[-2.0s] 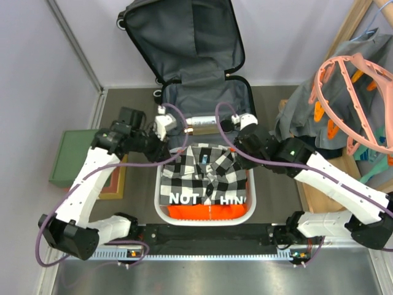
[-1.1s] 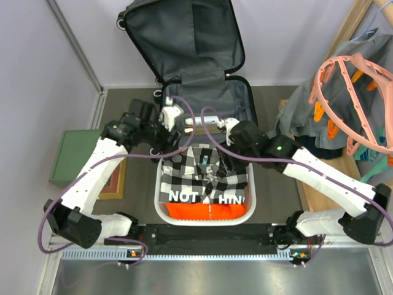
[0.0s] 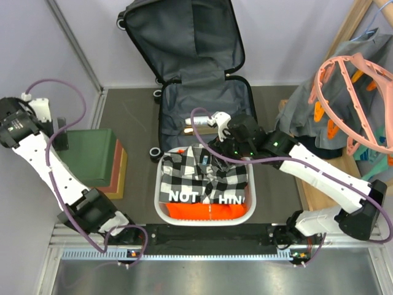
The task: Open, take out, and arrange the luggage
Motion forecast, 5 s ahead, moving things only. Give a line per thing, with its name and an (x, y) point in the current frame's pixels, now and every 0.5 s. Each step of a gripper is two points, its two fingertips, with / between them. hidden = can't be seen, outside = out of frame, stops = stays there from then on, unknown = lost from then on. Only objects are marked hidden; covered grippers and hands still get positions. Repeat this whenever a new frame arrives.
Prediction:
three-colour drawer cabinet: (90, 163) (99, 159) (107, 156) (115, 153) (115, 152) (116, 151) (116, 149) (113, 124) (114, 111) (116, 109) (117, 109)
green drawer: (85, 159) (94, 155) (103, 152) (111, 148) (112, 147) (113, 145) (114, 144) (111, 119) (111, 105) (113, 103) (114, 102)
left gripper: (50, 147)/(63, 149) (61, 146)/(73, 144) (72, 144)/(83, 139) (82, 142)/(94, 134) (98, 152)/(109, 144) (114, 163)/(124, 154) (130, 173)/(139, 164) (129, 134)/(141, 125) (140, 109)/(150, 98) (100, 88)/(112, 87) (97, 86)/(110, 83)
right gripper: (220, 170)/(212, 162) (216, 170)/(208, 162) (213, 170)/(205, 162) (209, 171)/(201, 163) (206, 172)/(198, 164) (203, 173)/(195, 165) (201, 175)/(193, 167) (193, 162)/(185, 155) (189, 143)/(181, 136) (183, 140)/(176, 133) (183, 140)/(176, 133)

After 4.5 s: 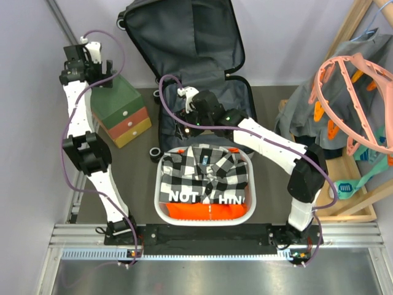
three-colour drawer cabinet: (117, 109) (117, 109) (119, 115) (122, 121) (123, 124) (123, 124) (122, 124) (122, 125) (121, 126) stops
green drawer: (114, 103) (114, 102) (117, 108) (120, 115) (122, 118) (124, 120) (129, 123) (139, 129) (143, 130) stops
left gripper: (97, 87)/(109, 86) (97, 86)/(110, 82) (99, 95)/(111, 90) (100, 104)/(113, 98) (101, 109)/(114, 101) (101, 109)/(114, 101) (101, 109)/(114, 102) (102, 110)/(114, 103) (102, 113)/(114, 108) (101, 117)/(114, 116) (96, 119)/(108, 119)
right gripper: (183, 140)/(176, 133) (183, 140)/(176, 133) (170, 138)/(164, 132) (157, 136)/(152, 130) (148, 135)/(144, 130) (150, 136)/(147, 130) (157, 139)/(154, 134) (168, 144)/(165, 140) (186, 140)/(182, 135) (208, 132)/(202, 125) (222, 125)/(214, 118)

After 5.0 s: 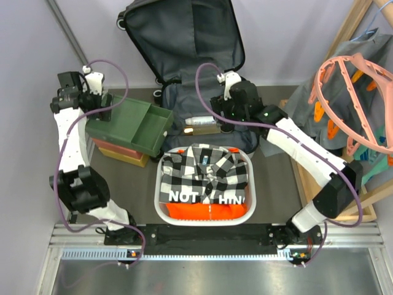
white bottle: (203, 121) (203, 121) (203, 121) (203, 121) (202, 121) (205, 121) (205, 121) (206, 121) (208, 122) (213, 124) (214, 124)
round black-lidded jar: (227, 126) (227, 126) (227, 126) (227, 126) (227, 126) (228, 125) (228, 125) (229, 125) (231, 125) (237, 126) (237, 126)
open dark grey suitcase: (196, 77) (196, 77) (196, 77) (196, 77) (196, 77) (196, 77) (196, 77) (196, 77) (196, 77) (203, 78) (204, 79)
left gripper: (96, 119)/(107, 120) (103, 106)/(117, 106) (112, 94)/(126, 92) (117, 88)/(132, 86) (121, 88)/(135, 86) (117, 92)/(131, 92) (113, 103)/(126, 105) stops
right gripper: (222, 125)/(214, 118) (223, 127)/(214, 123) (212, 129)/(205, 121) (208, 125)/(199, 118) (207, 124)/(201, 118) (211, 123)/(204, 117) (228, 112)/(221, 110) (212, 121)/(204, 118) (209, 124)/(202, 120) (214, 127)/(208, 120) (215, 127)/(209, 121)

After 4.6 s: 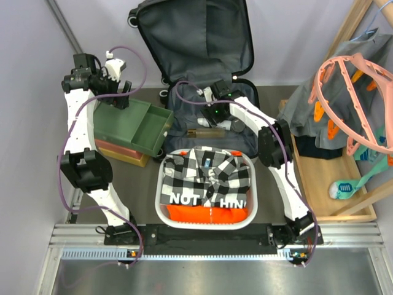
white bottle: (214, 124) (214, 124) (213, 120) (213, 99) (166, 84) (153, 110) (158, 119) (161, 121) stops
round black-lidded jar: (238, 126) (237, 126) (235, 127) (230, 129) (229, 129) hidden hidden hidden hidden hidden hidden
left gripper: (112, 105)/(124, 108) (112, 104)/(124, 107) (112, 104)/(124, 107) (112, 104)/(124, 108) (103, 103)/(117, 103) (100, 110)/(113, 109) stops
right gripper: (215, 127)/(209, 120) (215, 127)/(209, 121) (215, 124)/(210, 118) (215, 103)/(209, 98) (169, 94)/(164, 86) (156, 116)/(153, 109) (161, 123)/(157, 117) (163, 125)/(158, 118) (165, 125)/(158, 118) (165, 127)/(154, 120) (165, 119)/(155, 113)

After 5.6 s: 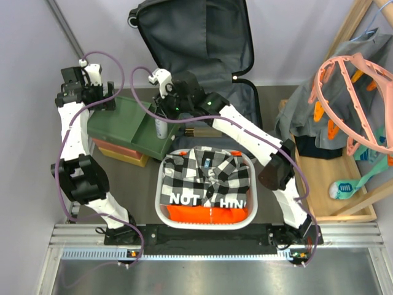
white bottle: (160, 124) (156, 119) (158, 118) (162, 125) (165, 136) stops
left gripper: (99, 110)/(112, 109) (99, 110)/(112, 109) (99, 110)/(112, 109) (99, 110)/(112, 109) (99, 110)/(112, 109) (99, 110)/(111, 110) (96, 107)/(109, 109) (93, 103)/(106, 105) (94, 100)/(107, 102) (96, 100)/(109, 102) (101, 104)/(113, 108)
right gripper: (165, 120)/(156, 114) (161, 120)/(151, 113) (166, 113)/(157, 107) (172, 115)/(163, 110) (175, 119)/(164, 115) (197, 112)/(188, 110) (222, 114)/(212, 113) (231, 131)/(220, 131) (234, 129)/(225, 128) (228, 132)/(219, 130) (211, 150)/(200, 144)

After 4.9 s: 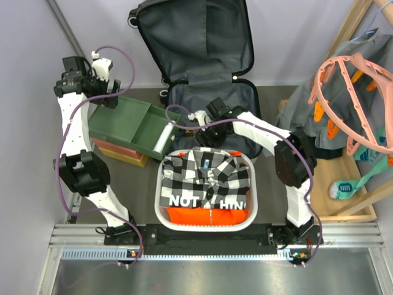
black and white plaid shirt: (205, 180) (205, 189) stops
round black-lidded jar: hidden hidden hidden (230, 128) (230, 128) (229, 127) (228, 126) hidden hidden (154, 125) (150, 135)
amber bottle with gold cap: (204, 132) (204, 132) (204, 132) (204, 132) (204, 132) (204, 130) (203, 126) (203, 124) (203, 125) (203, 125) hidden
white laundry basket: (206, 192) (206, 201) stops
left gripper: (101, 104)/(113, 108) (101, 104)/(114, 108) (101, 104)/(114, 108) (101, 104)/(114, 108) (101, 104)/(114, 108) (101, 104)/(114, 108) (101, 104)/(114, 108) (102, 105)/(115, 108) (104, 107)/(117, 109) (105, 110)/(118, 111) (103, 113)/(116, 115)
right gripper: (209, 149)/(199, 143) (217, 156)/(206, 150) (218, 147)/(207, 141) (211, 121)/(201, 121) (225, 126)/(213, 128) (234, 130)/(222, 132) (234, 128)/(222, 130) (220, 120)/(209, 120) (195, 107)/(186, 103) (160, 129)/(150, 122) (154, 141)/(143, 133)

